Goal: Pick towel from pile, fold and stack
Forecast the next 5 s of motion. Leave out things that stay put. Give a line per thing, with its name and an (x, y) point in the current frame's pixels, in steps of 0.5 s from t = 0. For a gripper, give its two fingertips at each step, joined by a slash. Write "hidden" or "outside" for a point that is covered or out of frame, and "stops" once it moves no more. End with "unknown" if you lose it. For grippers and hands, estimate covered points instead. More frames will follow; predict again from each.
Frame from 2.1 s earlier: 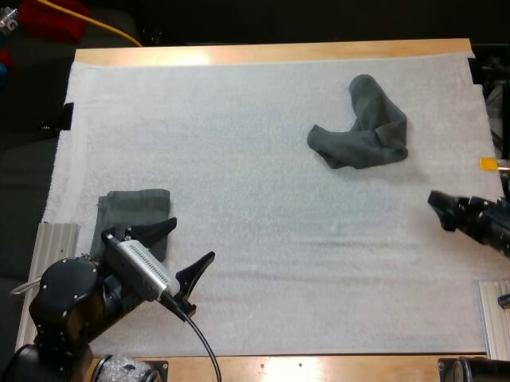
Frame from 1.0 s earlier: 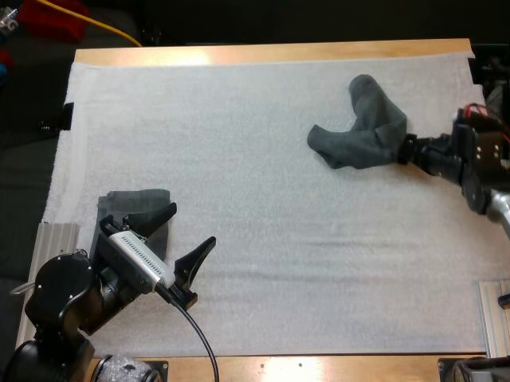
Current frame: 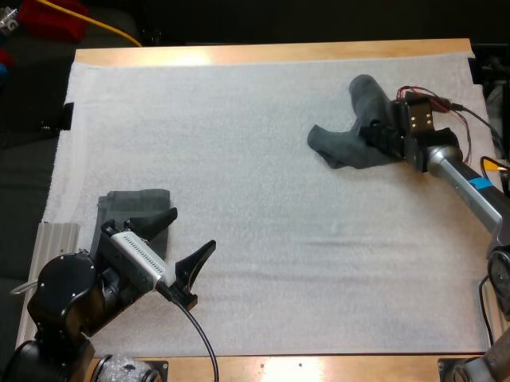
dark gray towel: (365, 131) (365, 131) (327, 149) (289, 167) (251, 185) (271, 218) (294, 207) (316, 196) stops
robot's left gripper: (177, 218)/(211, 243) (177, 218)/(211, 243) (177, 218)/(211, 243) (177, 218)/(211, 243) (178, 226)/(211, 249) stops
robot's right gripper: (382, 132)/(416, 129) (401, 127)/(402, 127) (390, 95)/(391, 94) (336, 88)/(337, 87) (264, 136)/(265, 135) (290, 154)/(291, 153) (356, 114)/(356, 114) (339, 121)/(383, 112) (343, 162)/(383, 146) (318, 195)/(355, 171) (328, 223)/(360, 200)

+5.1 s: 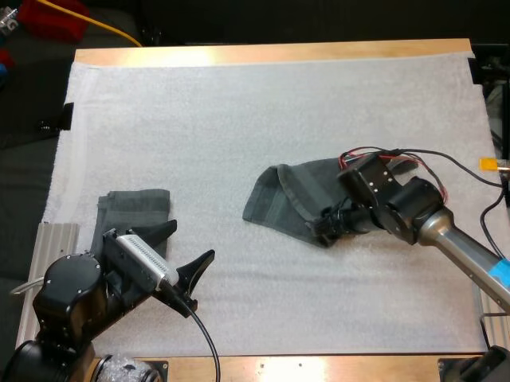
dark gray towel: (316, 196) (316, 196) (316, 196) (316, 195) (316, 195) (316, 194) (318, 185) (319, 177) stops
robot's right gripper: (329, 222)/(356, 202) (316, 222)/(337, 210) (305, 219)/(327, 213) (302, 212)/(323, 210) (314, 208)/(320, 208) (311, 191)/(311, 191) (334, 120)/(334, 120) (317, 88)/(328, 87) (308, 122)/(339, 119) (299, 180)/(331, 167) (303, 202)/(330, 193)

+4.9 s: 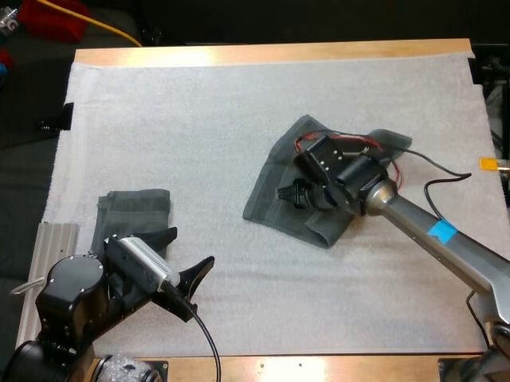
robot's left gripper: (177, 237)/(210, 258) (177, 237)/(210, 258) (177, 237)/(210, 258) (177, 237)/(210, 258) (177, 237)/(210, 258) (187, 232)/(219, 251) (228, 208)/(255, 217) (243, 206)/(268, 208) (247, 213)/(272, 210) (254, 213)/(272, 209) (260, 210)/(263, 210)
robot's right gripper: (302, 194)/(330, 185) (304, 220)/(330, 212) (309, 225)/(329, 219) (322, 223)/(333, 219) (327, 216)/(329, 215) (338, 213)/(339, 213) stops

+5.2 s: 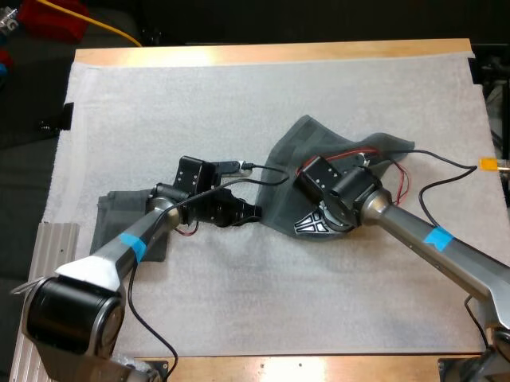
dark gray towel: (318, 177) (302, 193) (307, 243) (320, 286) (318, 295) (316, 296) (314, 266) (314, 243) (316, 232) (316, 227) (315, 223)
robot's left gripper: (260, 211)/(261, 211) (242, 205)/(243, 205) (242, 251)/(244, 252) (235, 310)/(236, 311) (241, 323)/(242, 324) (244, 281)/(245, 282) (244, 225)/(246, 226) (246, 192)/(247, 192) (257, 186)/(258, 186) (250, 169)/(270, 152) (231, 171)/(259, 166)
robot's right gripper: (340, 215)/(341, 214) (347, 197)/(348, 196) (354, 231)/(355, 230) (362, 283)/(363, 282) (360, 303)/(361, 302) (361, 248)/(363, 247) (354, 200)/(355, 200) (360, 167)/(361, 167) (352, 155)/(353, 155) (341, 122)/(362, 134) (359, 144)/(392, 140)

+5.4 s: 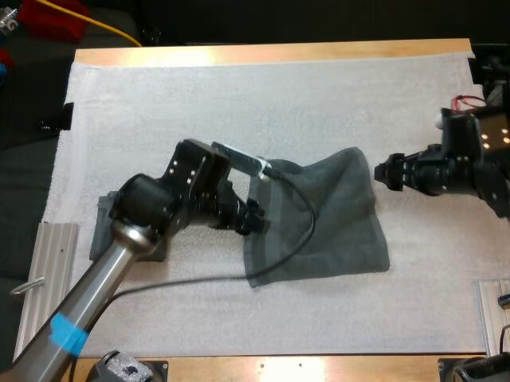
robot's left gripper: (234, 202)/(267, 208) (204, 251)/(239, 260) (194, 272)/(228, 282) (194, 273)/(228, 283) (196, 274)/(229, 284) (196, 274)/(229, 284) (196, 274)/(229, 285) (225, 275)/(260, 280) (260, 278)/(292, 277) (268, 285)/(299, 282) (274, 282)/(283, 281)
robot's right gripper: (381, 174)/(416, 165) (409, 217)/(449, 205) (403, 252)/(439, 242) (384, 264)/(416, 259) (385, 254)/(412, 259) (374, 256)/(396, 262) (377, 262)/(389, 266) (394, 269)/(394, 269) (395, 275)/(396, 275) (395, 275)/(396, 275) (396, 279)/(397, 279)

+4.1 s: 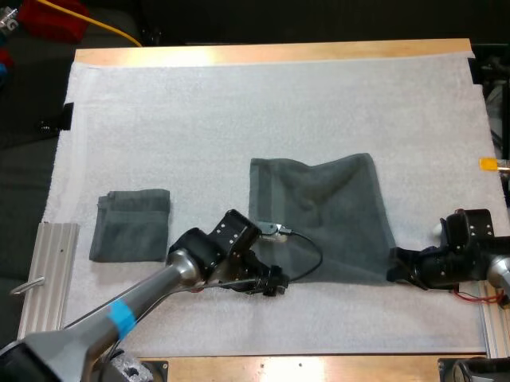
dark gray towel: (320, 223) (320, 223) (322, 224) (317, 242) (313, 259) (309, 249) (309, 241) (310, 237) (311, 232) stops
robot's left gripper: (258, 284)/(291, 282) (269, 286)/(297, 283) (276, 281)/(280, 280) (254, 281)/(255, 281) (241, 317)/(242, 317) (246, 294)/(247, 294) (252, 244)/(252, 244) (249, 225)/(250, 225) (239, 219)/(257, 217) (229, 207)/(261, 207) (238, 218)/(271, 226)
robot's right gripper: (395, 275)/(396, 275) (395, 276)/(396, 276) (396, 279)/(397, 279) (394, 285)/(395, 285) (387, 305)/(388, 305) (372, 273)/(373, 273) (362, 240)/(363, 240) (364, 222)/(365, 223) (361, 213)/(365, 216) (336, 201)/(367, 204) (348, 216)/(381, 214)

